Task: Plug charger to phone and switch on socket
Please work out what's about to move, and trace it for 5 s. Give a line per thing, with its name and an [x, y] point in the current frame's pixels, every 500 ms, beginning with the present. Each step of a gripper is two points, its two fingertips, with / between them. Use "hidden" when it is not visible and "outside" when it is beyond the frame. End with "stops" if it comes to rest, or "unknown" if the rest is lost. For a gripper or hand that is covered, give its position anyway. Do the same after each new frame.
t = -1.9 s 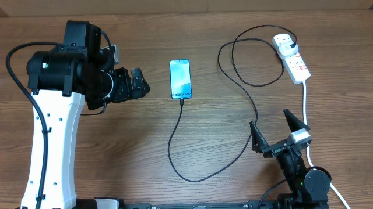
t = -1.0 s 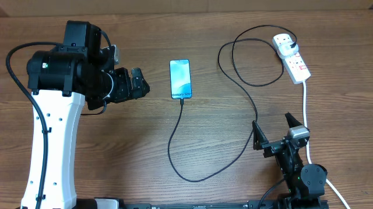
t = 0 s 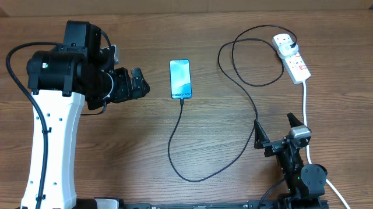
robot's left gripper: [115, 99]/[146, 90] [115, 99]/[146, 90] [113, 101]/[145, 92] [113, 118]/[144, 111] [119, 133]/[147, 130] [127, 120]/[154, 127] [127, 118]/[154, 130] [113, 117]/[142, 124] [104, 120]/[133, 121] [100, 122]/[131, 123] [95, 123]/[127, 122]

